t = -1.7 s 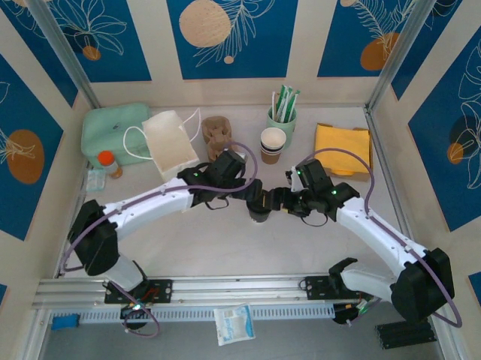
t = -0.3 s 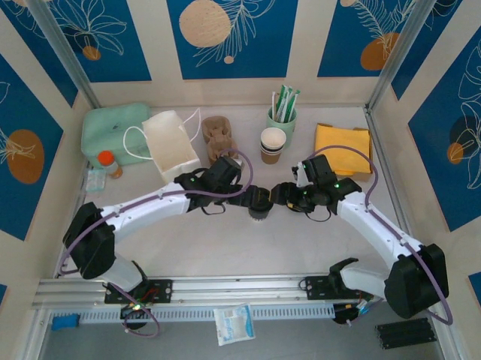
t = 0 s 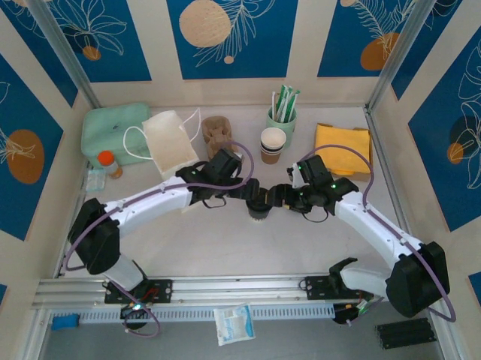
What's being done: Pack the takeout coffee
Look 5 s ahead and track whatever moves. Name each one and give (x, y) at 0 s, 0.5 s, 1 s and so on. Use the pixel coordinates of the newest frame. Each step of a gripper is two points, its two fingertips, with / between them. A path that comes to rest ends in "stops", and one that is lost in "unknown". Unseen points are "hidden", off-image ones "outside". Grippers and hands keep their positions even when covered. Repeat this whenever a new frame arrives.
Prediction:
black lidded coffee cup: (259, 205) (259, 205) (259, 205) (259, 205) (259, 205) (259, 205) (259, 205) (259, 205) (259, 205) (263, 194) (276, 167)
robot's left gripper: (227, 184)/(253, 188) (226, 186)/(251, 190) (226, 188)/(251, 192) (225, 188)/(250, 191) (228, 178)/(254, 182) (213, 170)/(239, 174) (196, 181)/(222, 184) (193, 184)/(219, 186) stops
robot's right gripper: (269, 201)/(286, 205) (268, 203)/(285, 206) (268, 203)/(285, 206) (268, 202)/(285, 206) (269, 191)/(287, 193) (255, 196)/(280, 191) (251, 198)/(276, 190) (251, 201)/(274, 193) (252, 200)/(271, 193) (256, 188)/(274, 183) (271, 163)/(289, 161)

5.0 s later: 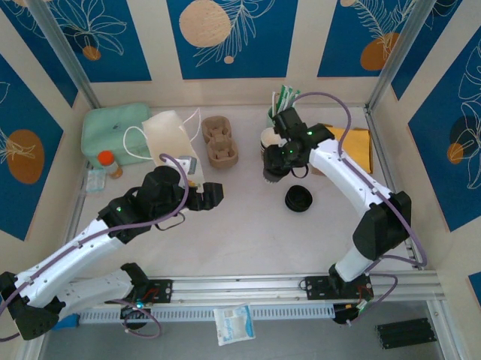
black lidded coffee cup: (276, 167) (287, 164) (293, 164) stops
robot's left gripper: (195, 185)/(220, 187) (196, 185)/(221, 188) (196, 186)/(222, 188) (197, 185)/(222, 187) (198, 180)/(223, 182) (189, 166)/(216, 170) (173, 162)/(203, 167) (184, 182)/(212, 187) (192, 185)/(220, 189) stops
robot's right gripper: (272, 162)/(289, 161) (286, 155)/(302, 155) (289, 159)/(305, 159) (285, 158)/(308, 159) (282, 153)/(308, 154) (277, 143)/(302, 144) (246, 156)/(261, 158) (238, 163)/(247, 165) (234, 158)/(241, 161) (234, 154)/(240, 157) (234, 154)/(239, 156)

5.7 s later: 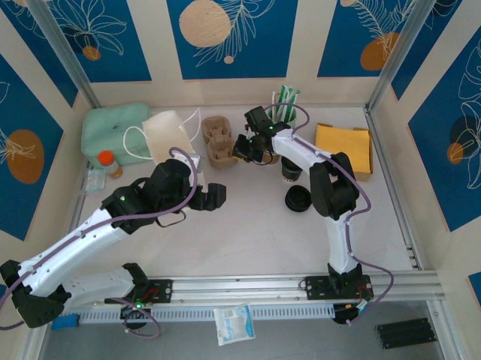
brown pulp cup carrier: (220, 141) (219, 139) (222, 137) (227, 141) (233, 161) (247, 194) (255, 196) stops
robot's left gripper: (195, 186)/(223, 190) (196, 185)/(224, 189) (197, 185)/(225, 190) (200, 185)/(228, 190) (203, 186)/(231, 190) (205, 185)/(232, 190) (205, 186)/(232, 191) (197, 185)/(224, 189) stops
robot's right gripper: (236, 156)/(238, 157) (236, 152)/(236, 152) (235, 143)/(235, 143) (240, 146)/(240, 146) (250, 178)/(250, 178) (265, 219)/(265, 219) (264, 207)/(277, 212) (252, 194)/(269, 194) (251, 194)/(266, 192) (250, 195)/(264, 193) (249, 197)/(261, 194)

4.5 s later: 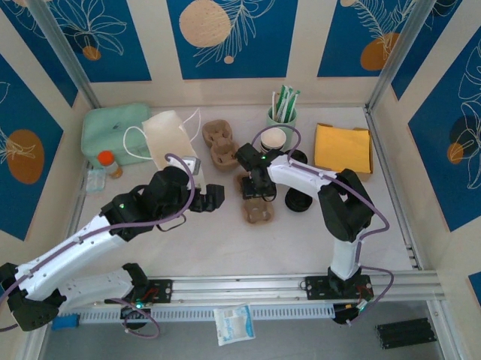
brown pulp cup carrier: (255, 196) (255, 196) (255, 196) (255, 196) (255, 194) (254, 188) (262, 188) (268, 189) (271, 187) (271, 185) (276, 182)
white paper bag: (176, 160) (176, 160) (176, 160) (176, 160) (176, 160) (176, 160) (176, 160) (176, 161) (177, 161) (188, 181) (204, 190)
robot's left gripper: (193, 185)/(221, 189) (193, 185)/(221, 189) (193, 185)/(221, 189) (193, 185)/(221, 189) (192, 184)/(220, 188) (166, 147)/(199, 154) (178, 140)/(208, 150) (184, 155)/(211, 165) (196, 171)/(222, 180) (218, 186)/(243, 199) (234, 197)/(259, 212)
robot's right gripper: (250, 195)/(264, 193) (249, 197)/(261, 194) (248, 195)/(260, 192) (249, 196)/(260, 194) (251, 195)/(259, 193) (251, 184)/(259, 183) (260, 186)/(268, 185) (266, 187)/(273, 186) (267, 184)/(275, 185) (267, 182)/(275, 182) (272, 180)/(280, 181)

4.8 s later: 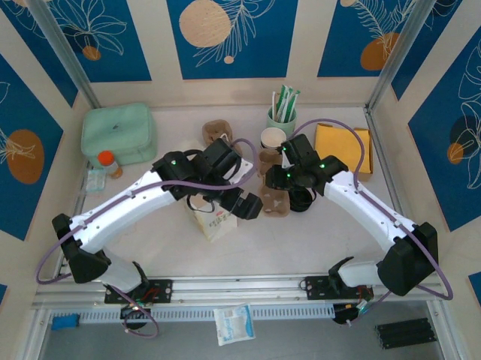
brown pulp cup carrier: (274, 182) (279, 180) (285, 156) (262, 126) (218, 129) (200, 145) (196, 161) (199, 167) (200, 174) (202, 179) (204, 183)
robot's left gripper: (232, 196)/(257, 210) (232, 187)/(258, 201) (200, 165)/(230, 178) (149, 173)/(181, 176) (150, 180)/(173, 178) (162, 184)/(165, 183) (163, 185)/(164, 185) stops
robot's right gripper: (270, 181)/(278, 181) (276, 178)/(284, 179) (283, 155)/(291, 156) (264, 124)/(272, 124) (212, 128)/(220, 126) (192, 149)/(200, 146) (191, 161)/(198, 158) (195, 166)/(202, 162) (197, 173)/(203, 169) (200, 178)/(206, 174) (201, 184)/(207, 180)

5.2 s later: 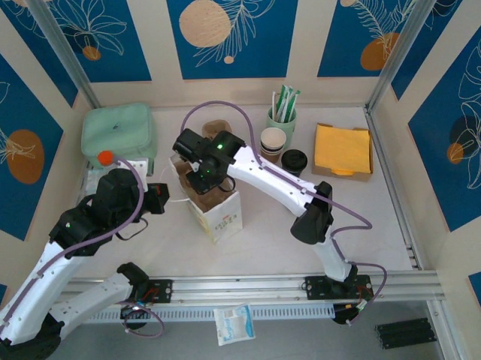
brown pulp cup carrier: (204, 184) (205, 185) (205, 186) (205, 188) (206, 191) (208, 194) (209, 196) (210, 197) (212, 202) (214, 208) (214, 210)
robot's right gripper: (202, 187)/(208, 182) (206, 189)/(212, 185) (203, 184)/(209, 180) (200, 185)/(206, 181) (200, 192)/(205, 187) (203, 197)/(208, 193) (205, 197)/(210, 193) (207, 198)/(212, 194) (211, 203)/(216, 200) (212, 210)/(218, 206) (211, 214)/(221, 208)

